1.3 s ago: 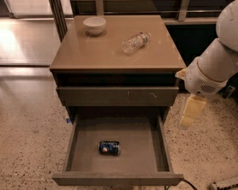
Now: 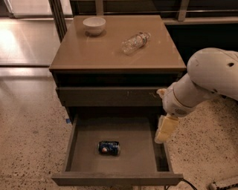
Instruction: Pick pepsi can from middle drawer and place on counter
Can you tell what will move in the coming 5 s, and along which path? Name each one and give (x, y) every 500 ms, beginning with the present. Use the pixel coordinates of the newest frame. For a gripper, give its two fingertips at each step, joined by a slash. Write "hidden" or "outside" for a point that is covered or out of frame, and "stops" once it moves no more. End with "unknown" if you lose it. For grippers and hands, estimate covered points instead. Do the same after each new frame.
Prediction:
robot gripper: (158, 142)/(157, 92) (147, 147)/(148, 100) (139, 152)/(141, 108) (134, 156)/(136, 113) (130, 158)/(131, 116) (123, 161)/(124, 123) (119, 163)/(120, 127) (116, 161)/(116, 127) (112, 161)/(112, 128) (108, 164)/(108, 132) (106, 164)/(106, 134)

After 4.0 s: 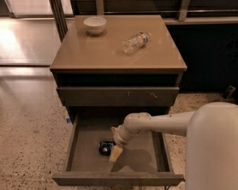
blue Pepsi can: (109, 148) (109, 148) (109, 148) (109, 149) (109, 151) (109, 151) (109, 149) (108, 144) (106, 134) (105, 127) (105, 127)
robot gripper: (112, 161)/(112, 128) (108, 164)/(108, 132) (106, 164)/(106, 134) (105, 161)/(105, 139) (104, 158)/(104, 142) (103, 157)/(103, 142) (103, 155)/(103, 141) (102, 151)/(102, 136) (100, 140)/(99, 127) (99, 134)/(97, 120) (99, 134)/(96, 121)

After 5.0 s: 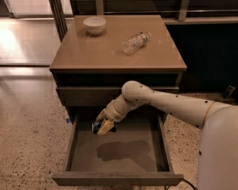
blue Pepsi can: (105, 127) (104, 118) (104, 107) (103, 93) (103, 80) (103, 68) (103, 56) (101, 52) (98, 55) stops
robot gripper: (99, 134)/(96, 121) (98, 126)/(95, 112) (97, 115)/(94, 100) (97, 102)/(93, 87) (97, 89)/(92, 73) (98, 78)/(91, 62) (99, 66)/(91, 50) (98, 61)/(89, 46) (95, 63)/(87, 47) stops

